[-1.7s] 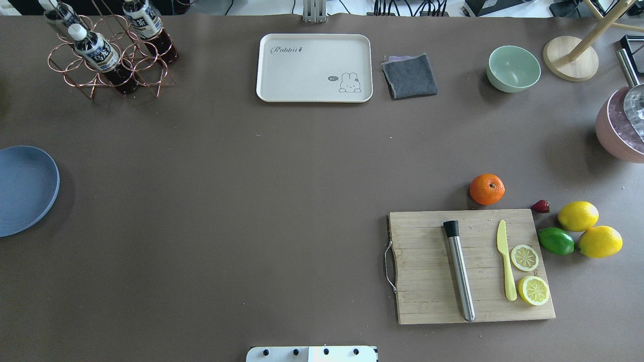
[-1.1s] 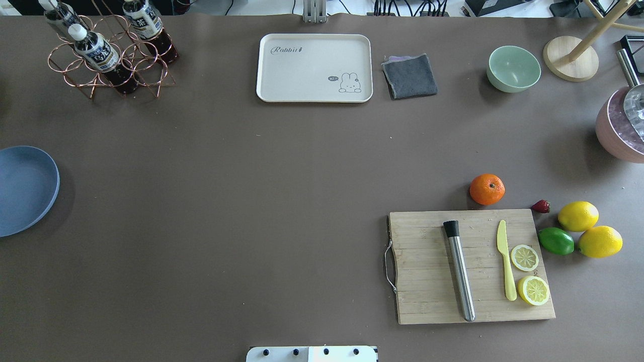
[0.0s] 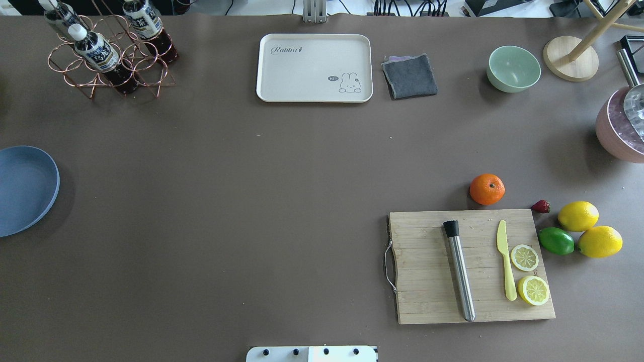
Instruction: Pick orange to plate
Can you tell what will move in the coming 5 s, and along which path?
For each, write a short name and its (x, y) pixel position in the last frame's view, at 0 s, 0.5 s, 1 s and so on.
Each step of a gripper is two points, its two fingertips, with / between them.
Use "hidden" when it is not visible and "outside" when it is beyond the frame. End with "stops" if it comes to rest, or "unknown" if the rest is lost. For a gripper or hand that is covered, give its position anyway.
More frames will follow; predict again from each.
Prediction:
blue plate: (8, 191) (3, 193) (16, 189) (112, 164) (219, 182) (290, 214) (307, 223) (310, 225) (314, 229) stops
robot's left gripper: outside outside outside (63, 170)/(65, 169) (171, 193)/(172, 192) (242, 225)/(244, 224) (262, 235)/(263, 235) (265, 238)/(266, 238) (268, 240)/(270, 239) (257, 241)/(289, 232) (256, 238)/(291, 229)
robot's right gripper: outside outside outside outside (601, 177)/(629, 168) (551, 183)/(582, 176) (504, 186)/(538, 181) (479, 185)/(513, 179) (476, 188)/(510, 182) (475, 189)/(507, 184) (471, 189)/(498, 184)

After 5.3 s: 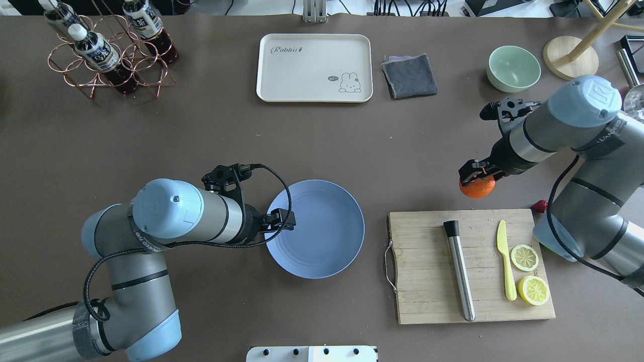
orange: (477, 182) (412, 184) (352, 210) (326, 232) (323, 236) stops
robot's left gripper: (256, 235)/(291, 225) (237, 223)/(272, 211) (193, 198)/(227, 185) (181, 195)/(216, 183) (181, 195)/(216, 183) (180, 194)/(215, 183) (163, 180)/(198, 168) (82, 170)/(118, 164) outside/(4, 164) outside outside
robot's right gripper: (461, 182)/(488, 178) (393, 181)/(422, 181) (326, 210)/(357, 212) (311, 228)/(341, 229) (309, 233)/(339, 234) (299, 232)/(338, 234) (357, 186)/(395, 191) (498, 156)/(536, 152) (629, 157)/outside outside outside

